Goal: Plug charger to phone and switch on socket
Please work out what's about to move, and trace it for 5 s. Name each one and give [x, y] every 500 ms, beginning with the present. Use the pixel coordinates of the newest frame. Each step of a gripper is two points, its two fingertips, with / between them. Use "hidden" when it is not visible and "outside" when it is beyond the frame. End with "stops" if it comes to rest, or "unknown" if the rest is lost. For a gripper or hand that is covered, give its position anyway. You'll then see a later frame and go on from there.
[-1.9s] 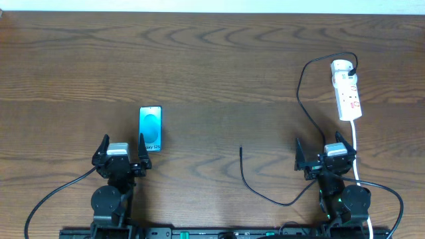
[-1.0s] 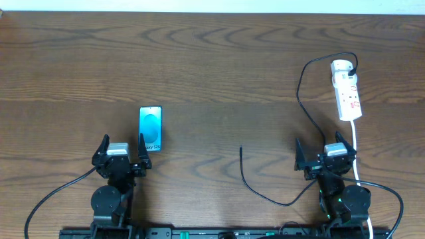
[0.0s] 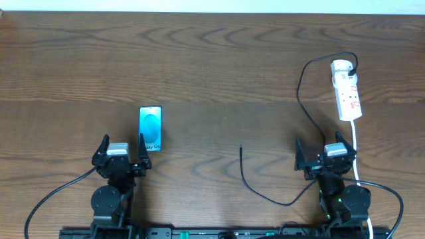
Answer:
robot's left gripper: [110, 136]/[141, 135] [110, 136]/[141, 135] [110, 136]/[141, 135] [110, 136]/[141, 135] [111, 136]/[141, 135] [110, 131]/[141, 130] [109, 97]/[141, 96] [124, 90]/[154, 89] [130, 99]/[158, 97] [132, 105]/[159, 104] [138, 115]/[163, 114]

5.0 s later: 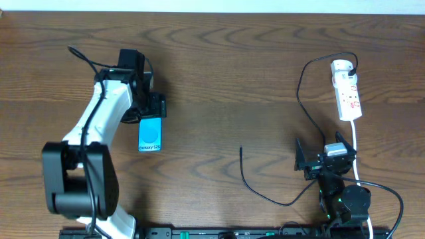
robot's left gripper: [138, 115]/[163, 114] [138, 120]/[163, 119] [138, 122]/[163, 121] [139, 126]/[163, 125] stops

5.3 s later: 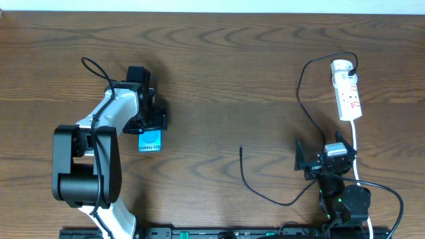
blue-screen Galaxy phone: [150, 129] [149, 129] [149, 129] [149, 129] [149, 129] [149, 129] [149, 129] [148, 121] [150, 105] [157, 98] [165, 96]
robot's left gripper: [137, 128]/[162, 127] [139, 128]/[161, 127] [139, 128]/[160, 127] [140, 128]/[159, 127] [140, 128]/[159, 127] [140, 128]/[159, 127] [140, 128]/[159, 127] [138, 121]/[158, 120] [137, 103]/[158, 100] [151, 101]/[169, 93] [162, 99]/[171, 83]

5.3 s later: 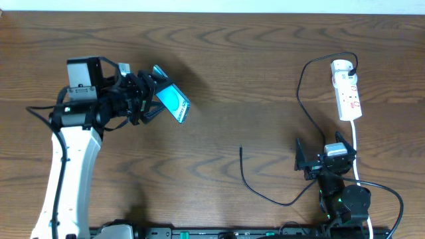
blue-screen Galaxy phone: [170, 94] [176, 100] [177, 100] [174, 99] [170, 101] [167, 104] [166, 106] [168, 108] [170, 110] [172, 112] [174, 114]
robot's left gripper: [165, 101]/[171, 82] [174, 107]/[178, 87] [175, 106]/[179, 86] [172, 106]/[176, 86] [168, 107]/[173, 87] [164, 112]/[168, 91] [163, 114]/[167, 93] [160, 116]/[164, 95] [165, 118]/[168, 96] [167, 120]/[171, 99] [169, 122]/[173, 101]
robot's right gripper: [298, 139]/[334, 133] [297, 139]/[334, 132] [302, 133]/[340, 126] [291, 113]/[324, 105] [263, 100]/[284, 97] [229, 107]/[255, 103] [217, 101]/[242, 101] [209, 97]/[234, 100] [201, 98]/[226, 104] [194, 104]/[215, 108] [190, 110]/[208, 112]

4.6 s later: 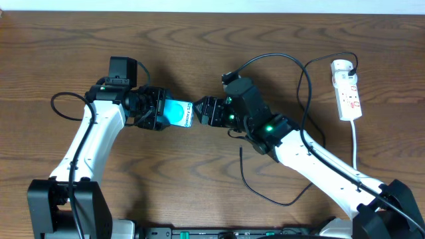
blue-screen Galaxy phone: [172, 112] [174, 114] [177, 116] [179, 118] [181, 120] [185, 121] stops
robot's left gripper: [167, 121]/[171, 99] [170, 123]/[175, 102] [174, 125]/[179, 103] [177, 129]/[181, 107] [180, 130]/[186, 108] [183, 131]/[189, 109] stops
robot's right gripper: [194, 106]/[213, 109] [190, 111]/[206, 113] [190, 112]/[205, 114] [187, 117]/[202, 117] [185, 121]/[199, 121] [186, 122]/[199, 122] [186, 124]/[198, 124] [188, 126]/[197, 127] [187, 124]/[195, 124] stops

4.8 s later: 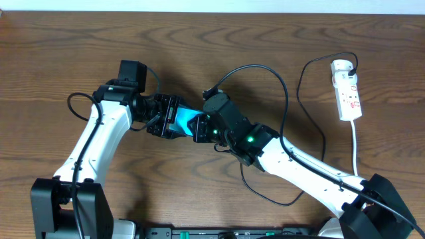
blue-screen Galaxy phone: [187, 121] [190, 124] [193, 130] [194, 127] [196, 126] [201, 122] [208, 108] [204, 95] [196, 88] [196, 82] [195, 76]
robot's left gripper: [185, 131]/[190, 109] [185, 130]/[190, 109] [188, 117]/[188, 116] [188, 115]/[189, 113] [186, 121]/[192, 98] [175, 120]/[180, 90] [163, 109]/[167, 80] [163, 97]/[167, 68] [166, 83]/[170, 56] [168, 83]/[172, 56] [172, 80]/[176, 55]
robot's right gripper: [189, 124]/[193, 124] [190, 124]/[191, 124] [190, 129]/[190, 129] [190, 127]/[191, 127] [192, 126]/[192, 126] [194, 124]/[194, 124] [208, 106]/[208, 106] [202, 93]/[202, 93] [199, 87]/[199, 87] [199, 83]/[199, 83] [199, 76]/[199, 76]

